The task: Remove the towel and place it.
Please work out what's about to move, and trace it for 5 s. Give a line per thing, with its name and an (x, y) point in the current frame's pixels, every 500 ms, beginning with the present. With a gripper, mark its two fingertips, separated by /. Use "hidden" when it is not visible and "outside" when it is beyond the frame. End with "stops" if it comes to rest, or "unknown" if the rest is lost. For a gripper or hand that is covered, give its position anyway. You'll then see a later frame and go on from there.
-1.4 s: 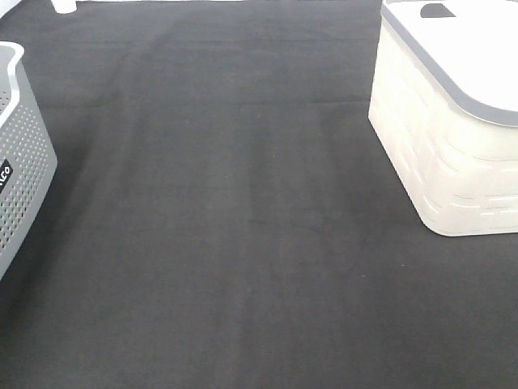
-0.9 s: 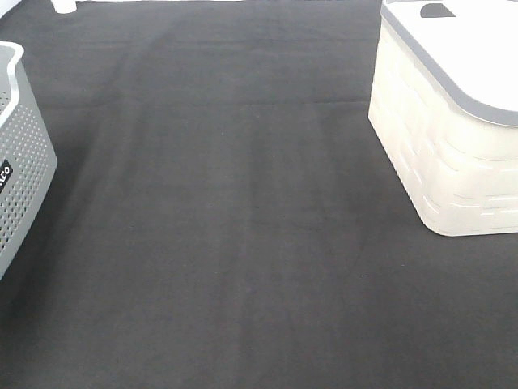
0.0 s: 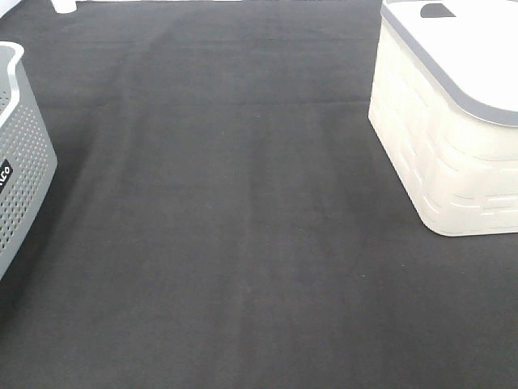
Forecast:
gray-purple towel: hidden hidden hidden hidden hidden hidden hidden hidden (119, 47) (171, 71) (207, 120)

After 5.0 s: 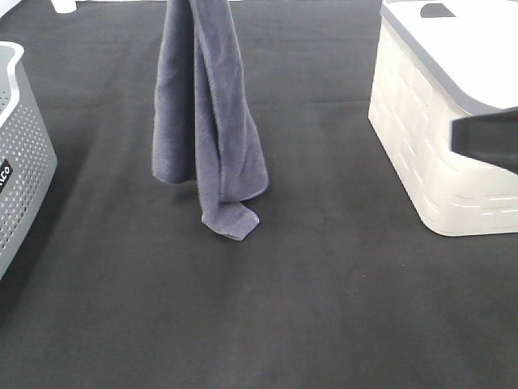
gray-purple towel: (207, 120) (212, 117) (189, 115) (201, 120) (206, 122) (208, 122) (209, 123) (210, 123) (215, 122) (221, 120) (221, 109)
right gripper: (453, 125)/(452, 148) (343, 142)/(365, 172) (271, 154)/(256, 185) (222, 130)/(188, 161) (196, 105)/(159, 135) (225, 106)/(191, 132) (217, 170)/(197, 200) (214, 195)/(200, 227) (215, 193)/(199, 230) (217, 192)/(198, 228) (212, 192)/(204, 215)

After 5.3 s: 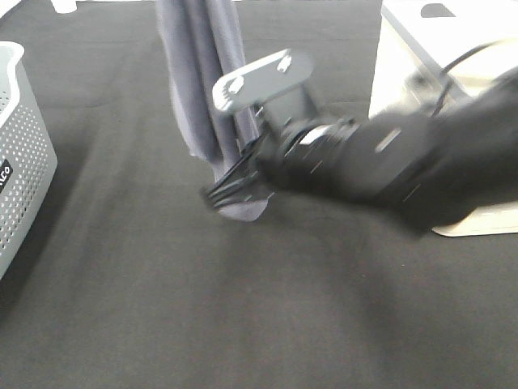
gray-purple towel: (219, 99) (200, 80) (227, 82) (227, 77) (236, 67) (244, 88) (246, 139) (243, 165) (240, 192) (239, 206) (240, 206)
left gripper: outside outside outside outside outside (123, 26)/(110, 49) (135, 73)/(114, 113) (138, 112)/(124, 146) (141, 152)/(135, 179) (144, 138)/(141, 163) (148, 63)/(143, 90)
right gripper: (206, 192)/(211, 205) (319, 92)/(317, 122) (358, 40)/(387, 60) (365, 2)/(382, 13) (341, 8)/(352, 17) (349, 80)/(361, 93) (356, 176)/(373, 197) (357, 210)/(377, 245) (358, 245)/(380, 293) (363, 243)/(388, 293) (373, 198)/(402, 239)

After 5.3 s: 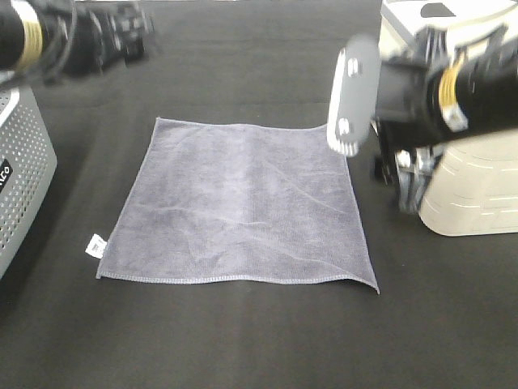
right gripper: (379, 174)/(409, 211) (353, 19)/(369, 51) outside outside outside outside outside outside outside outside outside

